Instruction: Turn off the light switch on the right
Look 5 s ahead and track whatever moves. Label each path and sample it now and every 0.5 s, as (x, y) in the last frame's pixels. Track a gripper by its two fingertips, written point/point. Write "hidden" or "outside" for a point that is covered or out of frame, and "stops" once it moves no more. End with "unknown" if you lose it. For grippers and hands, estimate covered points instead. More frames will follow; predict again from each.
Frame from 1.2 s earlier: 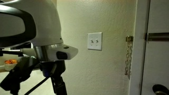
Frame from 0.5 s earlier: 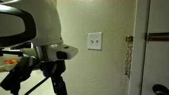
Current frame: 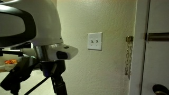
gripper: outside/(58, 91) outside/(58, 91) (70, 91)/(62, 81) (78, 70)/(69, 66) (84, 62)/(74, 60) (85, 60)/(75, 59) (86, 57)/(76, 56) (89, 49)/(80, 49) (91, 42)/(87, 42) (93, 37)/(90, 38) (95, 39)/(95, 39)

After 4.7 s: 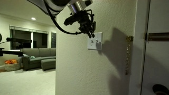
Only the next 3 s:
gripper: (94, 37)/(91, 38) (96, 39)/(96, 39) (98, 39)/(97, 39) (96, 43)/(96, 43) (96, 43)/(95, 43) (91, 44)/(88, 44) (87, 56)/(79, 55)

